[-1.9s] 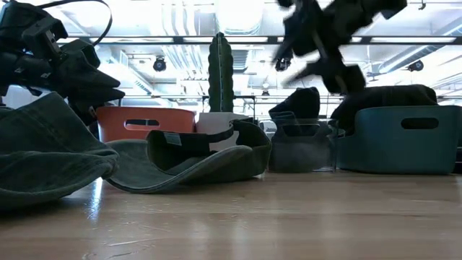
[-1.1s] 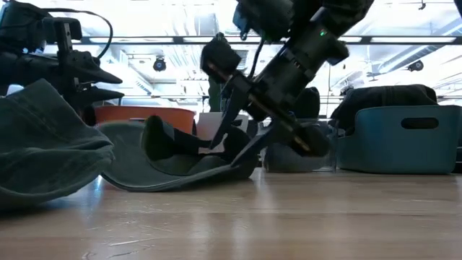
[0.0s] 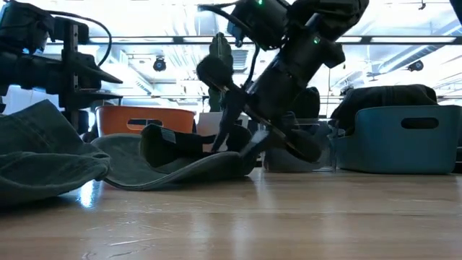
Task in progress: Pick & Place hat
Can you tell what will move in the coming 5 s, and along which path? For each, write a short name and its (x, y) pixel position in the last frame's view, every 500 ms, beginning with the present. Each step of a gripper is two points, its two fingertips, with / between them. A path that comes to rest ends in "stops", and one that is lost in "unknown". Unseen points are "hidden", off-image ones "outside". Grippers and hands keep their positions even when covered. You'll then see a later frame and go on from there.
green baseball cap: (172, 159) (170, 133) (170, 101) (172, 66) (171, 62) (179, 71) (178, 69) (167, 56) (149, 71) (132, 77) (144, 111)
orange plastic basket: (145, 139) (141, 140) (139, 140) (139, 140) (139, 140) (139, 140) (139, 140) (139, 140) (139, 140) (133, 141) (142, 140)
robot's left gripper: (118, 97)/(119, 86) (115, 96)/(117, 85) (116, 74)/(116, 62) (116, 72)/(116, 61) (126, 67)/(126, 57) (120, 68)/(120, 58) (132, 71)/(132, 50) (135, 65)/(134, 54) (119, 73)/(119, 73) (101, 57)/(101, 57) (118, 113)/(119, 112)
robot's right gripper: (211, 158)/(226, 170) (206, 136)/(207, 136) (212, 99)/(212, 99) (215, 54)/(215, 54) (210, 52)/(210, 53) (218, 60)/(218, 60) (216, 59)/(217, 59) (206, 47)/(206, 47) (202, 39)/(214, 51) (208, 46)/(223, 59) (209, 47)/(223, 60)

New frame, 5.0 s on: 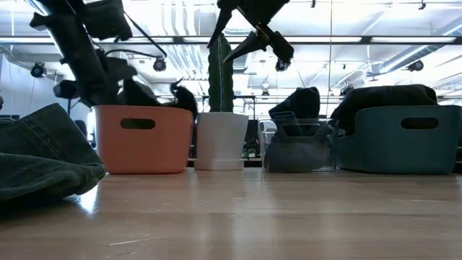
green baseball cap: (147, 114) (142, 117) (135, 118) (135, 126) (135, 135) (136, 142) stops
green baseball cap: (30, 159) (30, 159) (30, 159) (30, 159) (30, 159) (30, 159) (30, 159) (30, 159) (45, 161) (68, 150) (105, 99)
robot's left gripper: (118, 114)/(119, 114) (115, 107)/(117, 107) (107, 91)/(109, 90) (106, 89)/(117, 83) (84, 45)/(78, 24) (26, 93)/(4, 78) (13, 120)/outside outside outside (5, 136)/(4, 135) (88, 55)/(88, 54)
robot's right gripper: (209, 48)/(224, 60) (215, 53)/(229, 64) (214, 55)/(229, 66) (215, 56)/(230, 67) (213, 56)/(227, 69) (208, 48)/(224, 62) (209, 30)/(226, 48) (209, 29)/(226, 47) (210, 31)/(226, 48) (209, 40)/(225, 55) (202, 32)/(216, 47)

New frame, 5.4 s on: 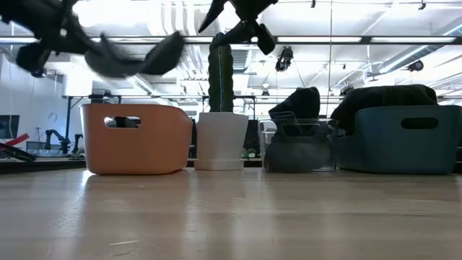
green baseball cap: (135, 58) (139, 93) (135, 116) (134, 126) stops
black cap: (385, 113) (385, 113) (385, 113) (385, 113) (385, 113) (385, 113) (385, 113) (385, 113) (385, 113) (391, 118) (393, 120)
robot's left gripper: (103, 51)/(103, 51) (114, 80)/(114, 80) (118, 94)/(118, 94) (118, 108)/(119, 108) (112, 98)/(124, 97) (113, 63)/(122, 57) (99, 3)/outside outside (106, 46)/(94, 23) (112, 49)/(103, 28) (101, 26)/(84, 6)
robot's right gripper: (200, 31)/(212, 44) (206, 42)/(218, 53) (207, 45)/(219, 56) (208, 52)/(220, 62) (209, 54)/(221, 64) (221, 58)/(233, 67) (251, 5)/(257, 16) outside/(320, 4) (315, 48)/(319, 56) (337, 109)/(340, 113) (344, 122)/(347, 124)

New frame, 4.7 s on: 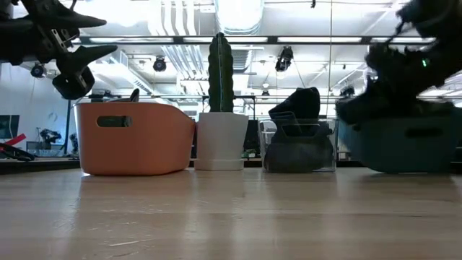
black cap: (393, 120) (393, 120) (393, 120) (393, 120) (391, 120) (384, 120) stops
robot's left gripper: (112, 50)/(103, 29) (94, 6)/outside (107, 58)/(93, 45) stops
robot's right gripper: (343, 119)/(346, 122) (344, 122)/(347, 124) (344, 121)/(347, 124) (344, 122)/(346, 124) (343, 118)/(346, 121) (341, 19)/(340, 24) (375, 11)/(369, 18) (379, 34)/(374, 38) (375, 57)/(370, 61) stops

